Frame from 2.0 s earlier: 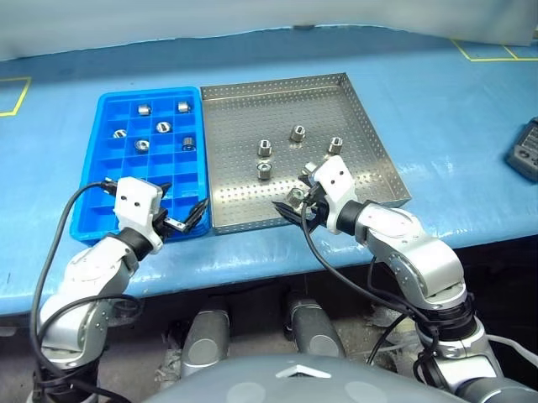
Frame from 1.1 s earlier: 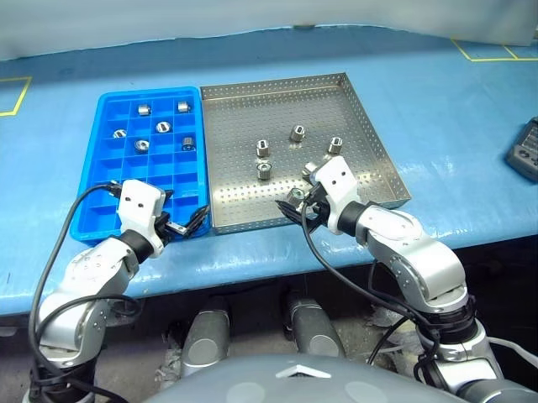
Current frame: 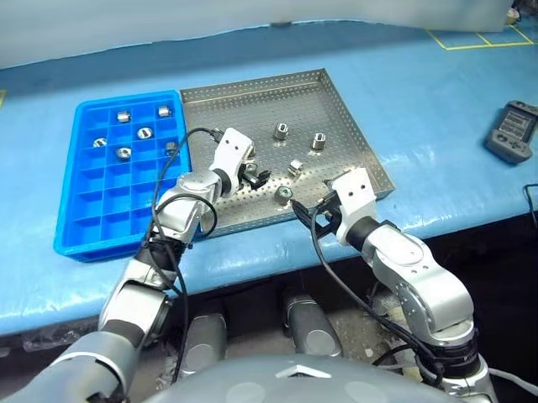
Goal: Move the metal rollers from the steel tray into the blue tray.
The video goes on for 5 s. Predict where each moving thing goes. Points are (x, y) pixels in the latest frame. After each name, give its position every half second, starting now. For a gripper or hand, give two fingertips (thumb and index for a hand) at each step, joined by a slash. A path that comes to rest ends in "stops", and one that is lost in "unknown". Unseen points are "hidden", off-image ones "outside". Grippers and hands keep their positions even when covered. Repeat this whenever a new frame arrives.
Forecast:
metal roller: (250, 170) (240, 170) (204, 143) (114, 159) (114, 163) hidden (108, 173) (98, 180) (92, 184) (93, 183) (106, 175)
metal roller: (249, 149) hidden (245, 149) hidden hidden (268, 149) (264, 149) (255, 149) (250, 149) (225, 132) (147, 128)
metal roller: (283, 195) (275, 194) (281, 194) hidden hidden hidden (295, 198) (288, 195) (284, 195) (285, 196) hidden
metal roller: (296, 167) (286, 166) (292, 167) (317, 171) (318, 172) (314, 170) hidden (301, 168) (296, 167) hidden (308, 170)
metal roller: (319, 141) (308, 139) (314, 140) (343, 148) (344, 148) (338, 147) (335, 145) (325, 142) (319, 141) (321, 142) (333, 145)
metal roller: (281, 131) (270, 130) (277, 131) (305, 134) (306, 135) (301, 134) (297, 133) (287, 132) (282, 131) (283, 132) (295, 133)
left gripper: (241, 160)/(270, 172) (235, 166)/(255, 170) (194, 133)/(222, 133) (107, 151)/(128, 149) (102, 156)/(125, 152) (105, 148)/(151, 142) (175, 123)/(222, 124) (224, 135)/(261, 138) (240, 146)/(261, 152) (214, 129)/(237, 130) (134, 125)/(162, 123)
right gripper: (291, 200)/(324, 181) (291, 199)/(327, 182) (263, 186)/(297, 165) (208, 183)/(237, 154) (210, 187)/(240, 158) (225, 186)/(255, 159) (263, 186)/(295, 166) (274, 184)/(310, 166) (270, 186)/(305, 167) (258, 183)/(293, 163) (224, 179)/(254, 153)

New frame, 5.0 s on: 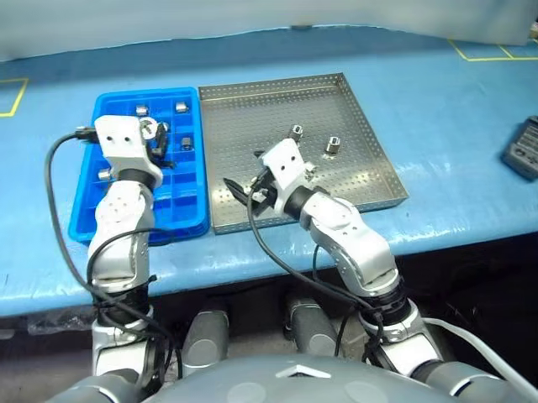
metal roller: (106, 175) (118, 168) (122, 166) hidden (95, 181) (84, 189) (82, 191) (91, 185) hidden hidden (113, 172)
metal roller: (147, 128) (108, 185) (103, 206) (111, 213) (98, 226) (85, 236) (82, 239) (91, 233) hidden (111, 217) (110, 218)
metal roller: hidden (303, 196) (305, 198) hidden (286, 196) (277, 194) (270, 188) (199, 152) (136, 171) (142, 188) (140, 193)
metal roller: (308, 170) (317, 171) (320, 172) (316, 171) (302, 169) (290, 167) (288, 166) (300, 168) (317, 172) (315, 171) hidden
metal roller: (333, 145) (343, 148) (346, 149) (342, 148) (326, 143) (312, 140) (309, 139) (323, 143) (343, 148) (340, 148) (338, 147)
metal roller: (295, 133) (305, 134) (308, 135) (305, 134) (289, 132) (274, 131) (272, 131) (286, 132) (306, 135) (303, 134) (300, 134)
left gripper: (134, 125)/(162, 123) (97, 182)/(120, 179) (92, 201)/(114, 198) (128, 169)/(174, 165) (233, 156)/(264, 173) (266, 180)/(286, 199) (261, 181)/(279, 193) (188, 147)/(213, 150) (124, 165)/(150, 165) (119, 172)/(166, 170) (165, 156)/(211, 157)
right gripper: (224, 179)/(254, 153) (191, 196)/(216, 162) (185, 207)/(210, 171) (230, 189)/(261, 164) (275, 191)/(310, 174) (283, 196)/(319, 180) (279, 195)/(315, 179) (246, 185)/(280, 165) (217, 186)/(245, 160) (219, 186)/(250, 161) (257, 164)/(296, 156)

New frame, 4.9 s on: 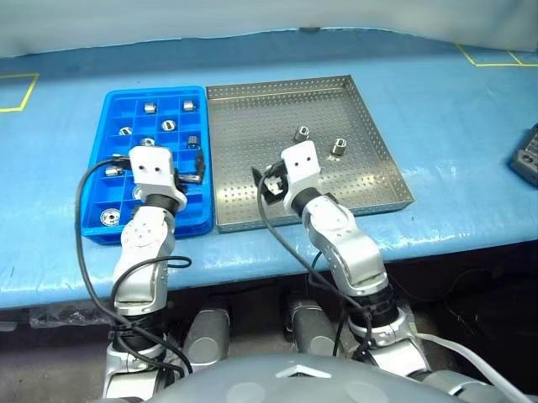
metal roller: (113, 171) (110, 173) (108, 174) (109, 174) (116, 170) (142, 158) (172, 147) (193, 140) (163, 149) (107, 175) (113, 171)
metal roller: (110, 217) (107, 220) (106, 221) (106, 220) (112, 216) (134, 203) (161, 189) (179, 181) (153, 193) (104, 222) (110, 218)
metal roller: (140, 193) (137, 195) (136, 196) (137, 195) hidden (176, 177) (193, 173) (211, 167) hidden (135, 196) (141, 193)
metal roller: hidden hidden (309, 172) hidden hidden hidden hidden hidden (193, 156) (161, 168) (167, 166)
metal roller: (339, 147) (336, 146) (335, 145) (336, 146) (343, 147) (368, 157) (399, 171) (421, 181) (391, 166) hidden (340, 147)
metal roller: (301, 134) (298, 134) (297, 133) (298, 133) (305, 134) (330, 140) (361, 149) (383, 157) (353, 146) (297, 133) hidden
left gripper: (152, 152)/(201, 150) (215, 171)/(253, 186) (243, 180)/(277, 203) (240, 181)/(274, 202) (190, 171)/(230, 181) (135, 185)/(182, 184) (113, 197)/(163, 192) (122, 192)/(171, 188) (168, 169)/(212, 174) (235, 165)/(273, 182) (244, 176)/(281, 193)
right gripper: (252, 166)/(290, 156) (278, 157)/(319, 154) (297, 163)/(325, 163) (301, 166)/(320, 165) (276, 148)/(295, 144) (245, 145)/(263, 138) (230, 147)/(248, 139) (222, 137)/(249, 126) (254, 114)/(296, 110) (305, 102)/(348, 110) (291, 114)/(331, 120)

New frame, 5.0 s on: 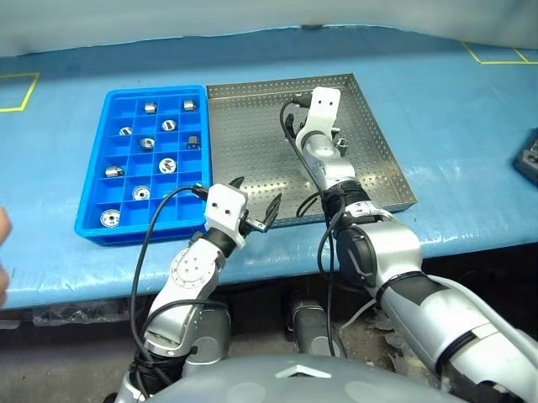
metal roller: (113, 171) (115, 171) (115, 170) (114, 171) (113, 172) (113, 172) (113, 172) (113, 172) (117, 170) (134, 161) (150, 154)
metal roller: (110, 218) (111, 218) (111, 217) (110, 218) (109, 219) (109, 219) (109, 219) (109, 219) (113, 217) (128, 206) (142, 198)
metal roller: (141, 193) (142, 192) (142, 192) (141, 193) (141, 194) (140, 194) (140, 194) (140, 194) (144, 192) (159, 185) (172, 179)
metal roller: (167, 166) (169, 166) (169, 165) (168, 166) (167, 166) (166, 166) (166, 166) (166, 166) (170, 165) (187, 160) (200, 155)
metal roller: hidden (303, 134) (303, 134) (304, 130) (302, 130) (302, 130) (302, 130) (302, 130) hidden (328, 135) (340, 138)
left gripper: (244, 176)/(281, 193) (240, 178)/(277, 194) (240, 179)/(277, 194) (244, 177)/(281, 193) (243, 174)/(280, 190) (241, 175)/(278, 190) (239, 176)/(276, 191) (238, 176)/(275, 191) (209, 169)/(250, 176) (160, 188)/(204, 187) (148, 202)/(192, 200)
right gripper: (291, 114)/(331, 120) (296, 130)/(323, 133) (300, 134)/(321, 137) (302, 128)/(330, 136) (313, 121)/(351, 132) (324, 128)/(358, 139) (329, 137)/(355, 146) (328, 143)/(349, 148) (290, 117)/(309, 118) (242, 121)/(260, 116) (213, 169)/(230, 159)
hand on the left: (0, 210)/(4, 216) (8, 208)/(30, 218) (2, 268)/(14, 270) outside outside outside (59, 253)/(82, 249) (12, 275)/(40, 273) outside outside outside

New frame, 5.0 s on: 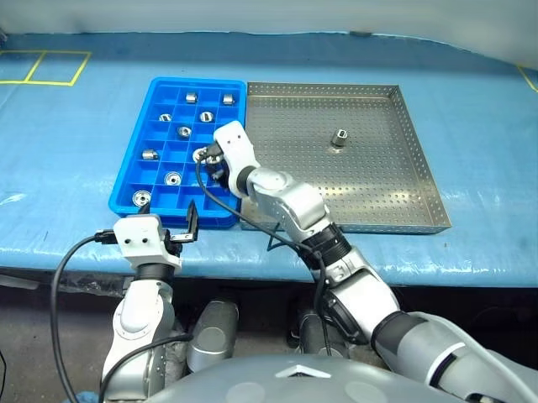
metal roller: (150, 154) (157, 154) (129, 169) (101, 184) (71, 201) (46, 223) (40, 228) (50, 220) (67, 206) (85, 192) (97, 184)
metal roller: (142, 198) (150, 197) (126, 215) (102, 232) (77, 251) (56, 274) (51, 279) (60, 270) (74, 255) (88, 240) (98, 230)
metal roller: (172, 179) (180, 178) (155, 191) (131, 204) (104, 219) (83, 237) (77, 241) (86, 234) (101, 222) (117, 210) (127, 202)
metal roller: (200, 155) (207, 154) (181, 163) (155, 172) (128, 182) (104, 197) (98, 201) (107, 195) (123, 186) (139, 177) hidden
metal roller: hidden (228, 179) (205, 185) (182, 192) (158, 201) (137, 213) (132, 216) (134, 215) hidden hidden hidden
metal roller: (340, 138) (344, 139) (317, 135) (289, 130) (261, 128) hidden hidden hidden hidden (284, 175) (286, 174)
left gripper: (148, 202)/(192, 200) (161, 191)/(206, 192) (182, 161)/(226, 162) (204, 131)/(247, 132) (230, 112)/(267, 116) (214, 119)/(252, 122) (210, 125)/(241, 125) (204, 128)/(233, 126) (185, 129)/(222, 127) (166, 130)/(211, 129) (171, 144)/(216, 146)
right gripper: (213, 169)/(230, 159) (203, 179)/(233, 160) (231, 172)/(266, 155) (259, 164)/(299, 149) (285, 160)/(329, 148) (291, 156)/(336, 145) (288, 154)/(333, 142) (281, 154)/(325, 141) (274, 154)/(317, 142) (267, 154)/(309, 143) (265, 159)/(305, 149)
hand on the right: outside outside outside outside outside (437, 80)/(429, 72) (397, 86)/(392, 77) (336, 100)/(333, 92) (375, 139)/(369, 131) (413, 178)/(405, 169) (477, 302)/(466, 290)

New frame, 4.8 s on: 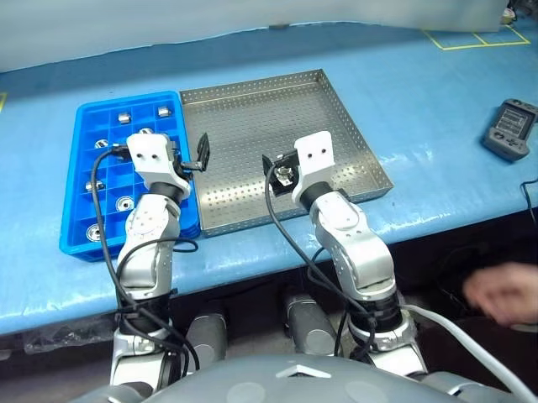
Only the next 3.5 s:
metal roller: (94, 186) (101, 181) (106, 178) (116, 173) (133, 164) (150, 156) (150, 156) (126, 167)
metal roller: (96, 233) (102, 227) (106, 224) hidden hidden (144, 201) (143, 201) (122, 214)
metal roller: (124, 204) (131, 200) (135, 198) (144, 193) (158, 187) (174, 180) (174, 181) hidden
metal roller: hidden (158, 167) (159, 167) (169, 164) (176, 161) hidden (201, 155) (180, 161)
metal roller: hidden hidden hidden hidden (200, 184) hidden (221, 181) (204, 184)
metal roller: (284, 174) (290, 174) (297, 168) (265, 165) (223, 178) (198, 198) (193, 201) (176, 208)
left gripper: (159, 134)/(206, 133) (190, 159)/(231, 167) (203, 171)/(241, 181) (166, 174)/(209, 177) (119, 190)/(167, 183) (93, 207)/(143, 197) (108, 194)/(157, 187) (137, 167)/(184, 165)
right gripper: (263, 154)/(303, 144) (269, 165)/(309, 157) (287, 164)/(313, 161) (257, 161)/(276, 156) (213, 175)/(232, 166) (185, 199)/(207, 186) (180, 188)/(212, 171) (228, 152)/(266, 132)

